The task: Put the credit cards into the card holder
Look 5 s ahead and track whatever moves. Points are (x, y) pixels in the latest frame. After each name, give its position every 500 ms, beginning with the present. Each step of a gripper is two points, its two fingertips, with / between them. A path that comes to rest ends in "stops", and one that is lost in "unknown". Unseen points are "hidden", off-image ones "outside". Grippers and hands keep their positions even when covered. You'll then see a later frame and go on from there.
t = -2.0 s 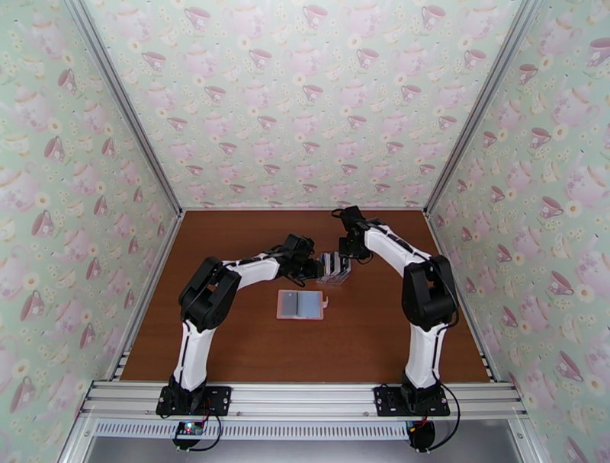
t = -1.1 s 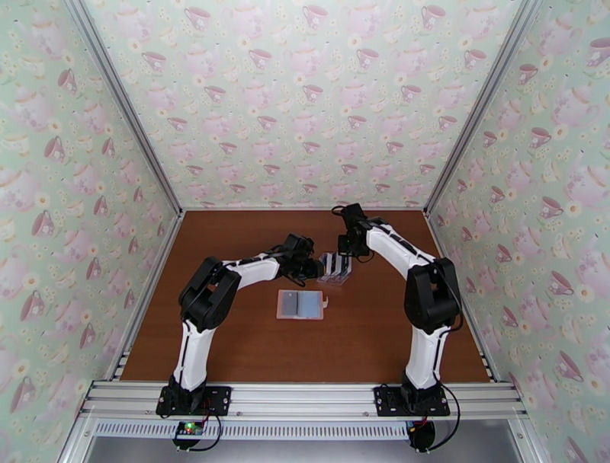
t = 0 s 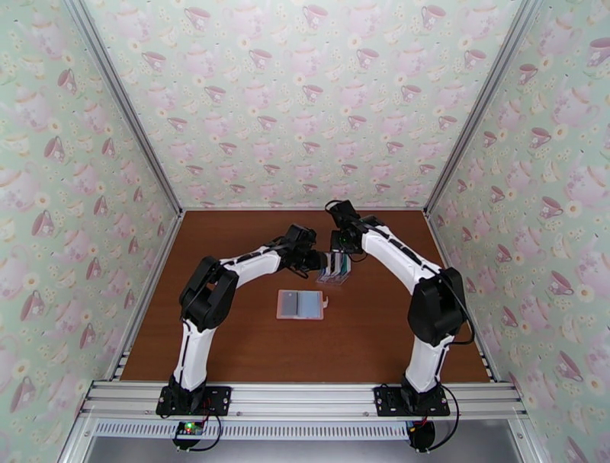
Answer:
black credit card: (332, 260) (331, 270) (331, 280) (323, 290) (310, 298) (307, 300) stops
left gripper: (327, 261)/(320, 262) (316, 271)/(309, 272) (306, 282)/(298, 283) (296, 292)/(289, 294) (289, 301)/(284, 303) stops
right gripper: (331, 250)/(334, 251) (329, 260)/(332, 262) (327, 271)/(330, 273) (320, 281)/(323, 283) (311, 290)/(314, 292) stops

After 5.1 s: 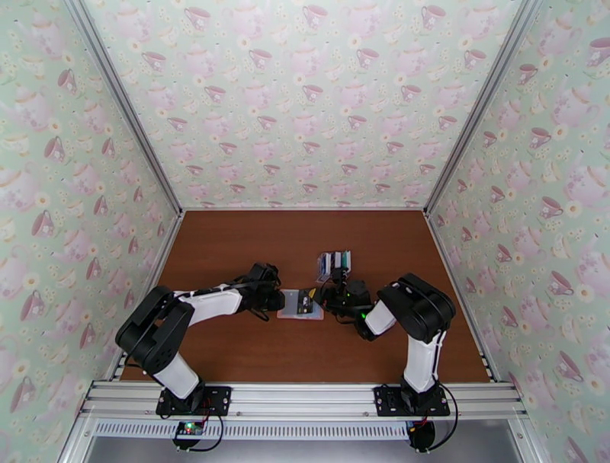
pink card holder: (300, 304) (300, 304) (301, 304) (301, 304) (302, 304) (304, 305) (307, 305) (310, 306) (312, 306) stops

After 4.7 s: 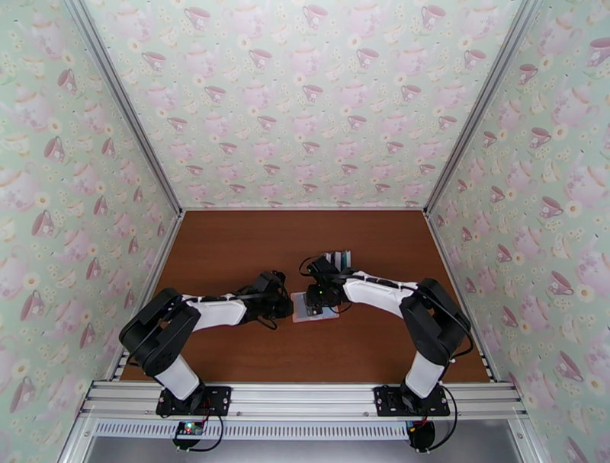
black credit card: (315, 304) (316, 304) (316, 304) (315, 304) (310, 305) (310, 305) (309, 305) (307, 305) (304, 306) stops
right gripper: (308, 302)/(313, 303) (308, 302)/(313, 303) (308, 302)/(313, 303) (307, 302)/(312, 303) (303, 303)/(308, 304) (303, 303)/(308, 304) (303, 303)/(308, 304) (302, 304)/(307, 304) (300, 303)/(305, 304) (296, 302)/(302, 303) (295, 301)/(301, 303)

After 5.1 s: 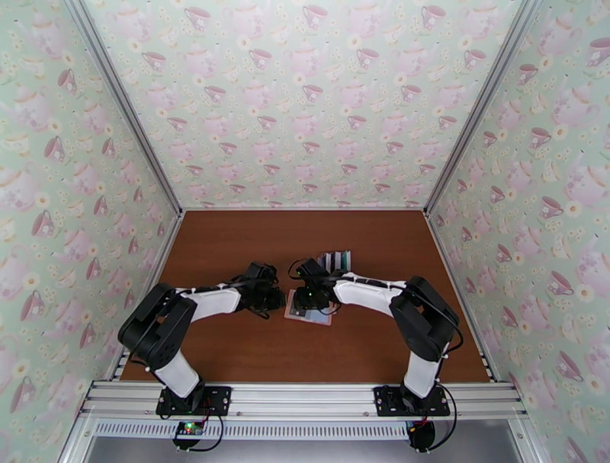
left gripper: (286, 300)/(281, 302) (287, 300)/(282, 302) (295, 307)/(289, 309) (293, 311)/(288, 312) (293, 311)/(288, 312) (295, 311)/(289, 312) stops
right gripper: (295, 301)/(300, 303) (302, 293)/(308, 294) (312, 296)/(316, 297) (314, 295)/(318, 296) (314, 295)/(318, 296) (312, 296)/(316, 297) (308, 297)/(313, 298) (304, 298)/(309, 299) (301, 298)/(306, 300) stops

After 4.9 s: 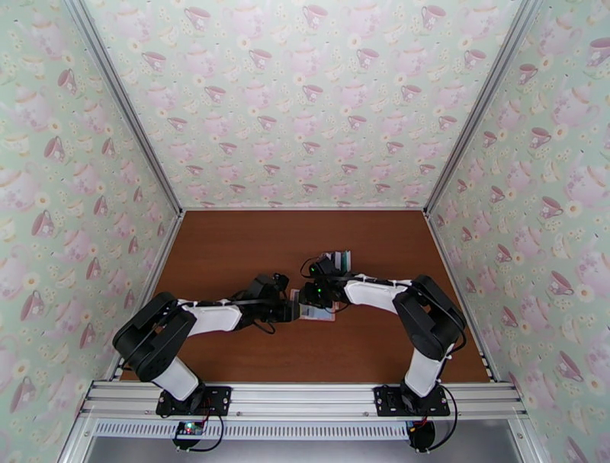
left gripper: (299, 312)/(292, 312) (298, 312)/(291, 312) (297, 312)/(291, 312) (295, 312)/(290, 313) (295, 312)/(290, 313) (295, 308)/(289, 309) (295, 305)/(288, 306) (295, 299)/(288, 300) (296, 290)/(289, 291) (297, 281)/(291, 282) (302, 269)/(296, 270)
right gripper: (299, 298)/(304, 299) (295, 291)/(301, 292) (298, 283)/(304, 284) (300, 292)/(306, 292) (300, 295)/(306, 296) (297, 292)/(304, 293) (295, 290)/(301, 291) (295, 285)/(302, 286) (299, 275)/(305, 276) (302, 266)/(309, 266) (313, 255)/(319, 255)

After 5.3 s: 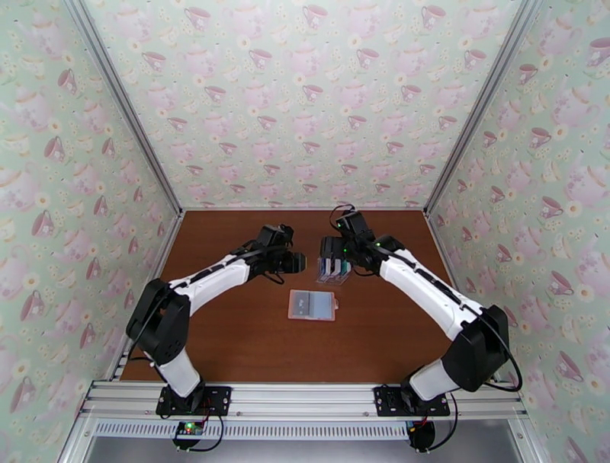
left gripper: (306, 262)/(299, 263) (312, 254)/(305, 255) (317, 255)/(310, 256) (322, 257)/(315, 258) (325, 262)/(318, 263) (325, 264)/(319, 265) (326, 265)/(319, 266) stops
right gripper: (320, 249)/(326, 249) (333, 241)/(338, 241) (331, 243)/(337, 243) (330, 246)/(335, 246) (331, 254)/(336, 254) (331, 258)/(336, 258) (331, 261)/(336, 261) (331, 262)/(337, 262) (335, 262)/(340, 263) stops

